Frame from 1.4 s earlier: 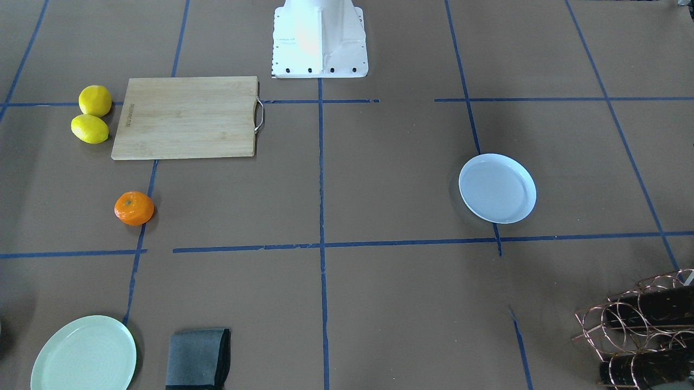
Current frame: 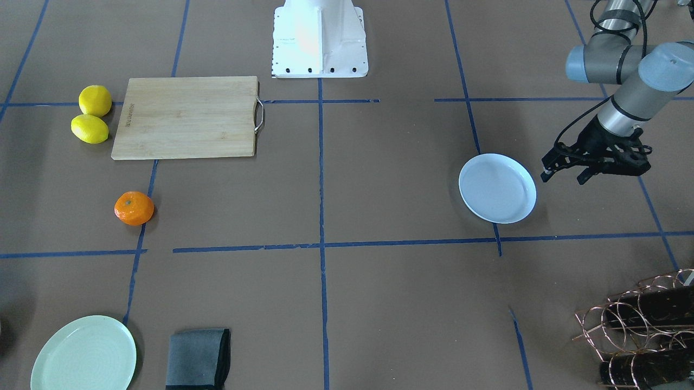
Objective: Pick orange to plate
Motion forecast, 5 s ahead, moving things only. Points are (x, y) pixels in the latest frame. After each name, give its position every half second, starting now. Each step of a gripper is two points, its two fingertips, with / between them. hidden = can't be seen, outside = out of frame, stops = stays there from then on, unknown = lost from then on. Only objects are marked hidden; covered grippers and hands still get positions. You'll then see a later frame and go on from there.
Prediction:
pale blue plate: (497, 188) (497, 188) (497, 188) (496, 187) (493, 184) (482, 181) (438, 183) (373, 172) (306, 152) (279, 146) (298, 168)
robot's left gripper: (577, 183)/(544, 180) (546, 181)/(513, 179) (543, 185)/(514, 184) (532, 187)/(521, 187) (525, 185)/(523, 185) (526, 178)/(525, 178) (490, 181)/(489, 181) (411, 160)/(410, 160) (340, 135)/(339, 135) (310, 128)/(309, 129) (331, 152)/(330, 152)
robot's right gripper: outside outside outside outside outside outside outside (71, 211)/(27, 215) (128, 209)/(87, 212) (143, 208)/(102, 212) (145, 208)/(104, 212)

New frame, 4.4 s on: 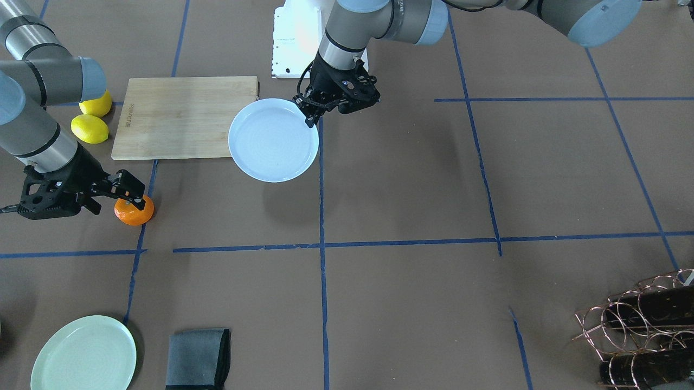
pale blue plate: (273, 140) (293, 162) (309, 181) (317, 188) (323, 192) stops
orange: (134, 208) (134, 208) (134, 208) (134, 208) (134, 208) (134, 208) (134, 208) (141, 206) (152, 201) (198, 195) (271, 186)
robot's left gripper: (310, 126)/(309, 126) (326, 146)/(325, 146) (339, 164)/(338, 164) (352, 172)/(352, 173) (363, 167)/(344, 176) (369, 164)/(341, 176) (370, 164)/(342, 176) (376, 169)/(348, 181) (406, 167)/(373, 176) (446, 161)/(407, 163) (506, 164)/(464, 165)
robot's right gripper: (142, 208)/(101, 212) (144, 208)/(104, 212) (146, 208)/(105, 212) (147, 208)/(106, 212) (151, 207)/(110, 211) (154, 207)/(114, 211) (154, 208)/(114, 212) (153, 209)/(121, 212) (162, 204)/(130, 208) (216, 194)/(182, 197) (291, 186)/(259, 188)

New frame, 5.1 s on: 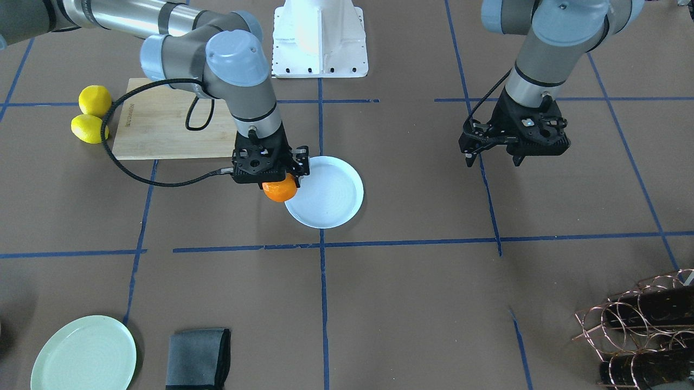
orange: (280, 185) (312, 187) (322, 192) stops
robot's left gripper: (513, 164)/(469, 164) (564, 166)/(518, 164) (584, 167)/(537, 164) (593, 169)/(544, 166) (653, 166)/(601, 160) outside/(693, 147) outside outside outside stops
robot's right gripper: (298, 186)/(266, 188) (330, 189)/(299, 190) (340, 191)/(307, 192) (341, 193)/(302, 193) (294, 181)/(249, 183) (171, 176)/(120, 185) (33, 179)/outside outside outside outside outside

